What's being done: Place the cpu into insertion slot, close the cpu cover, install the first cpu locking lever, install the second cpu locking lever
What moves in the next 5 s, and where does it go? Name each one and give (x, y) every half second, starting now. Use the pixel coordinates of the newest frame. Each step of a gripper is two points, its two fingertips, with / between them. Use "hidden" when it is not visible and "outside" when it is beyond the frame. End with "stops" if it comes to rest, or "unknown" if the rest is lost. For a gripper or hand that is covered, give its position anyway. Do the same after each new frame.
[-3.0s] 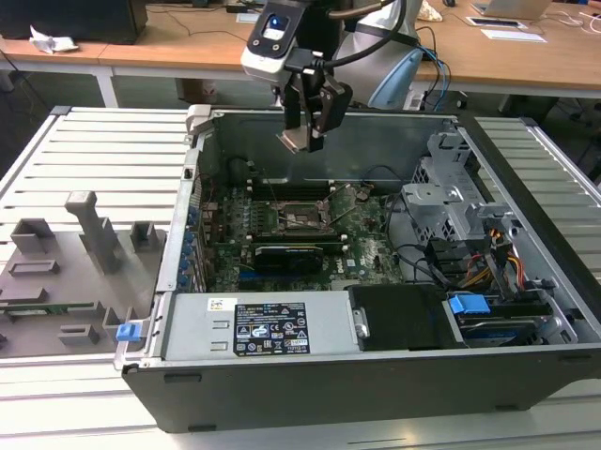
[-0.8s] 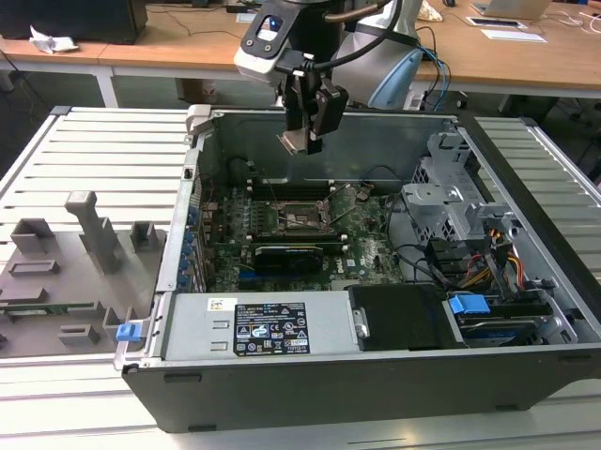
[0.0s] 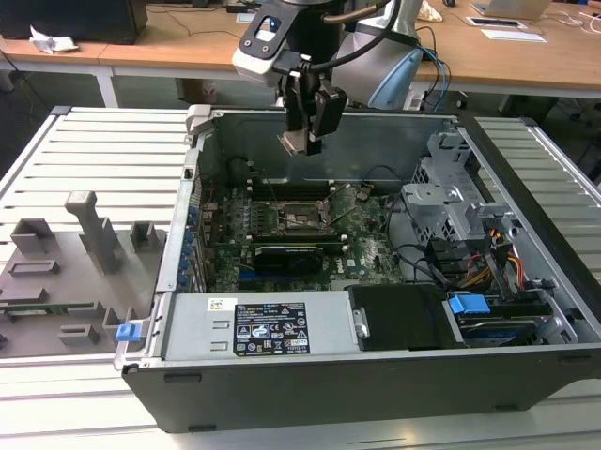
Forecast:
silver CPU chip: (300, 140) (300, 141) (300, 143) (300, 145) (300, 146) (300, 147) (300, 148) stops
gripper: (312, 155)/(296, 137) (312, 157)/(297, 138) (311, 159)/(298, 140) (310, 160)/(299, 140) (310, 160)/(299, 141) (309, 161)/(300, 141) (308, 162)/(300, 142) (307, 165)/(300, 145) (306, 168)/(299, 148) stops

